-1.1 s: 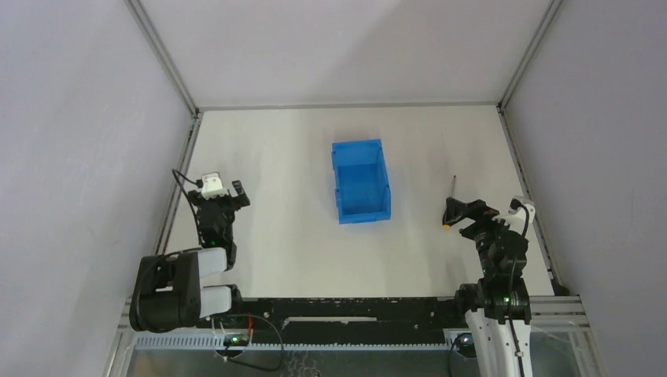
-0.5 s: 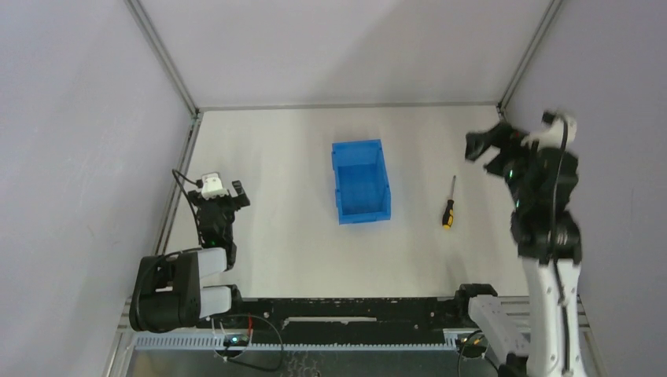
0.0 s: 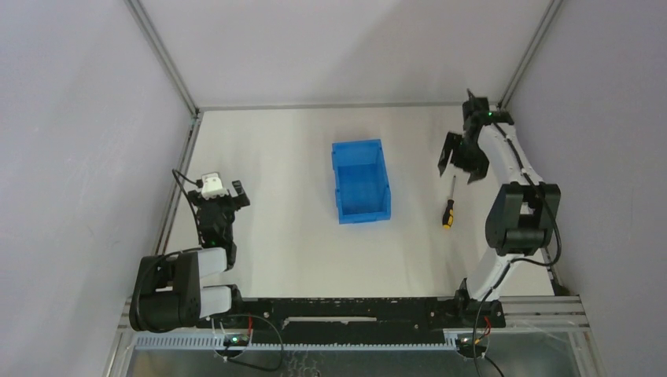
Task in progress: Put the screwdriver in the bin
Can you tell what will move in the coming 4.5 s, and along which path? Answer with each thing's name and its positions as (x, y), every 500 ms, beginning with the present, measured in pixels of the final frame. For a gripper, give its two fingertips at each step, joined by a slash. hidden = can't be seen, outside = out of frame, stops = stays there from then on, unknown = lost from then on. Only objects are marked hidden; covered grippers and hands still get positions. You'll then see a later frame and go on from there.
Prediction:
black and yellow screwdriver: (449, 205) (450, 204) (459, 177) (422, 173) (369, 174) (368, 190) stops
right gripper: (440, 175)/(469, 183) (444, 202)/(456, 204) (457, 178)/(462, 178) (419, 174)/(424, 174) (366, 171)/(372, 170) (363, 185)/(371, 184) (356, 180)/(373, 178) (379, 186)/(403, 186) (413, 212)/(431, 218) (416, 230)/(432, 237)

